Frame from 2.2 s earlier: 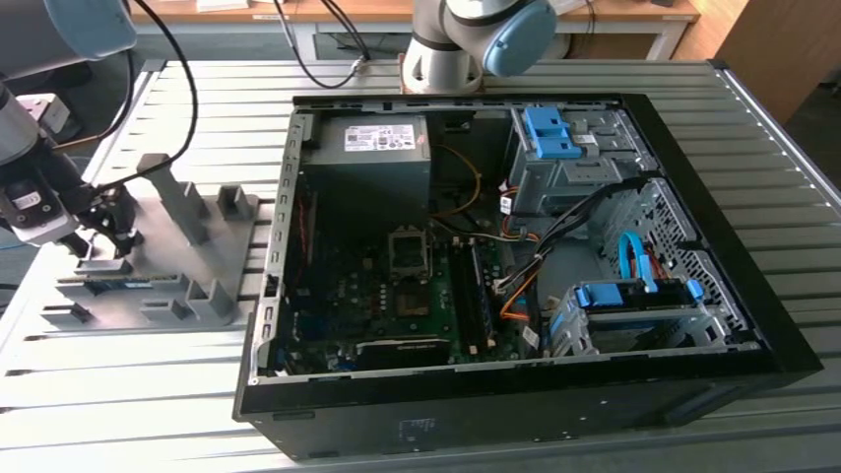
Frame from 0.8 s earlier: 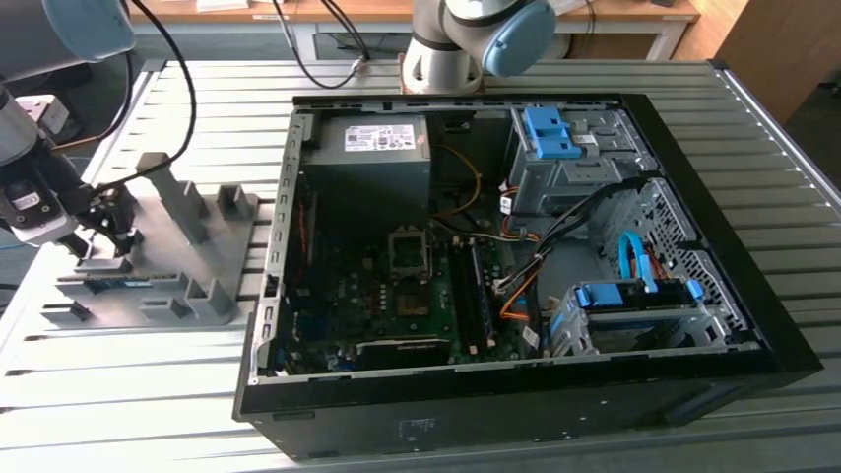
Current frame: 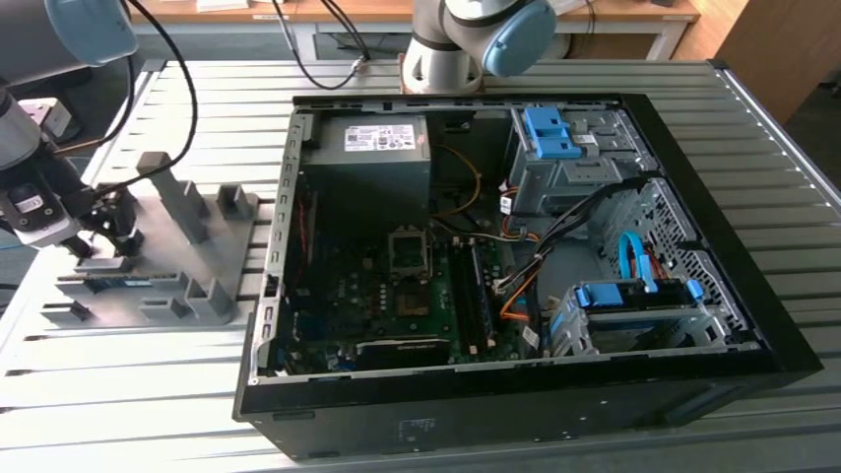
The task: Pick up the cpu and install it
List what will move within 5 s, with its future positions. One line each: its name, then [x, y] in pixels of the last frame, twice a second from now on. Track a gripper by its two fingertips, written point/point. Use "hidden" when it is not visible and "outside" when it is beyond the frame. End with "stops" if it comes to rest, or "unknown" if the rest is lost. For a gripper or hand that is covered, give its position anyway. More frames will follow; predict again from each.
square silver CPU: [104, 247] [104, 247] [103, 247] [101, 245] [99, 244] [95, 239] [89, 233] [83, 227] [77, 221] [67, 211] [54, 198]
gripper: [134, 255]/[95, 260] [134, 255]/[95, 260] [131, 256]/[98, 260] [130, 256]/[100, 260] [129, 256]/[99, 259] [124, 250]/[93, 254] [122, 248]/[91, 252] [118, 244]/[87, 248] [109, 234]/[77, 238] [98, 223]/[65, 227] [87, 211]/[52, 215]

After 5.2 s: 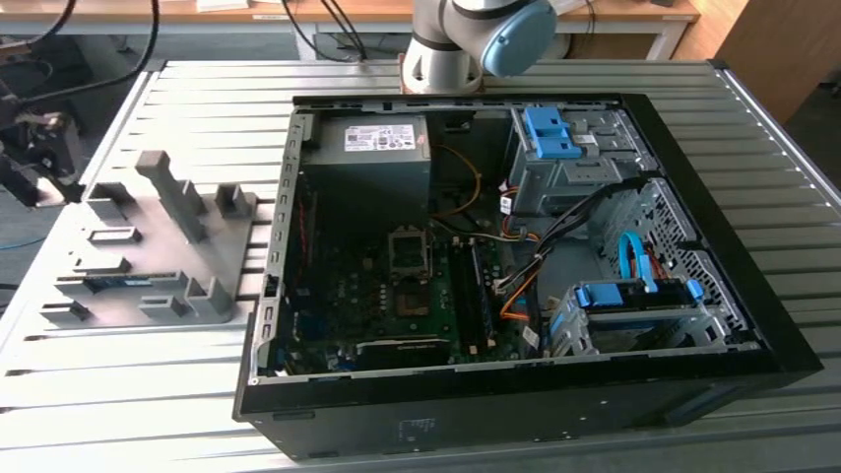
square silver CPU: [49, 193] [37, 182] [26, 170] [14, 158] [8, 148] [2, 139] hidden hidden hidden hidden hidden
gripper: [82, 206]/[47, 210] [70, 192]/[33, 196] [60, 182]/[22, 186] [50, 171]/[11, 176] [42, 163]/[2, 167] [33, 153]/outside [19, 138]/outside [10, 128]/outside [10, 128]/outside [23, 128]/outside [43, 127]/outside

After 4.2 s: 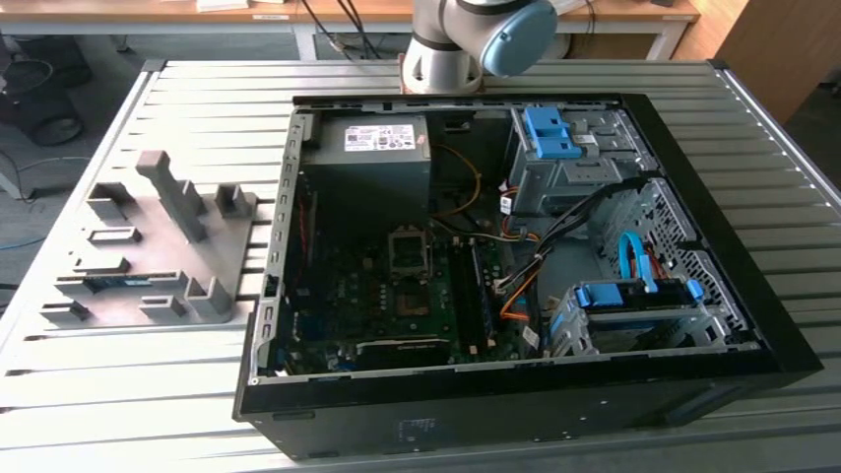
square silver CPU: hidden hidden hidden hidden [45, 109] [61, 109] [77, 108] [92, 108] [106, 108] [120, 107] [133, 106]
gripper: [12, 128]/outside [31, 127]/outside [49, 126]/[6, 131] [66, 126]/[23, 130] [81, 125]/[38, 129] [95, 125]/[53, 129] [110, 124]/[67, 128] [122, 124]/[80, 128] [136, 123]/[94, 127] [151, 122]/[109, 127] [164, 122]/[122, 126]

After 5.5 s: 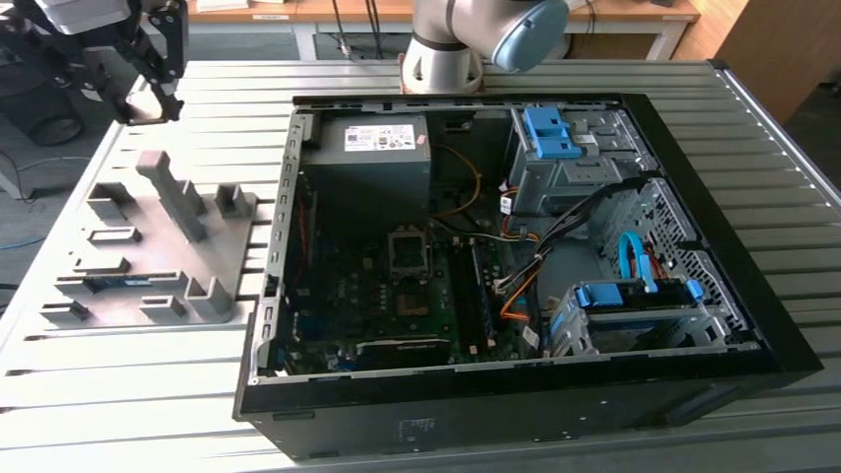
square silver CPU: [146, 106] [161, 106] [173, 106] [187, 106] [198, 106] [212, 106] [229, 105] [245, 105] [259, 105] [272, 105] [287, 104]
gripper: [176, 121]/[134, 126] [188, 121]/[147, 125] [201, 120]/[160, 124] [213, 120]/[172, 124] [226, 120]/[185, 124] [240, 119]/[199, 123] [254, 118]/[213, 123] [270, 118]/[229, 122] [285, 117]/[244, 121] [298, 117]/[258, 121] [311, 117]/[271, 121]

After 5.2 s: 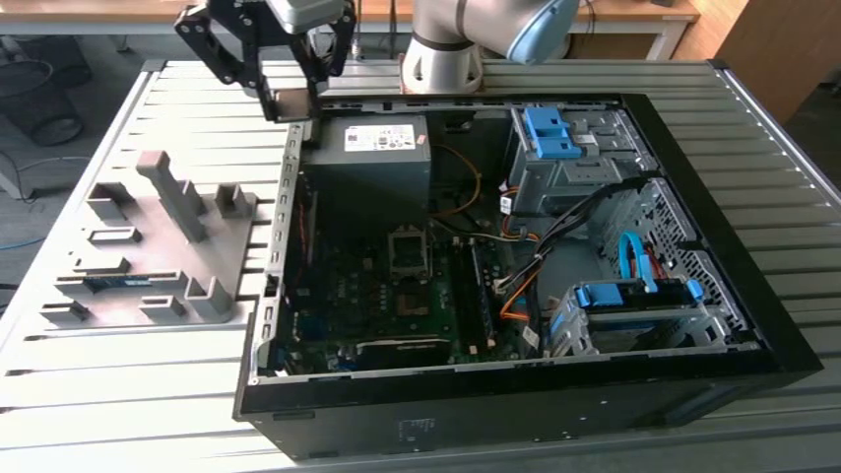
square silver CPU: [293, 104] [306, 104] [320, 104] [333, 103] [346, 102] [359, 102] [373, 102] [385, 102] [393, 102] [401, 102] [409, 102]
gripper: [316, 116]/[276, 120] [328, 116]/[288, 120] [342, 116]/[302, 120] [354, 115]/[315, 119] [366, 115]/[327, 119] [379, 114]/[340, 118] [393, 114]/[354, 118] [406, 114]/[367, 117] [418, 113]/[380, 117] [429, 113]/[391, 117] [431, 113]/[393, 117]

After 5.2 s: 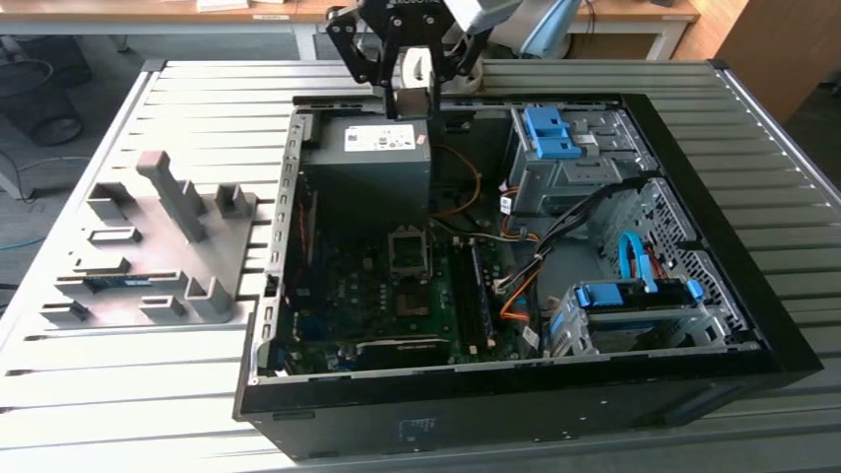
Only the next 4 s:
square silver CPU: [413, 102] [413, 108] [414, 113] [414, 117] [414, 120] [414, 124] stops
gripper: [431, 113]/[393, 117] [432, 116]/[393, 119] [433, 122]/[394, 126] [434, 128]/[394, 132] [434, 131]/[395, 136] [434, 134]/[395, 138] [435, 136]/[395, 140] stops

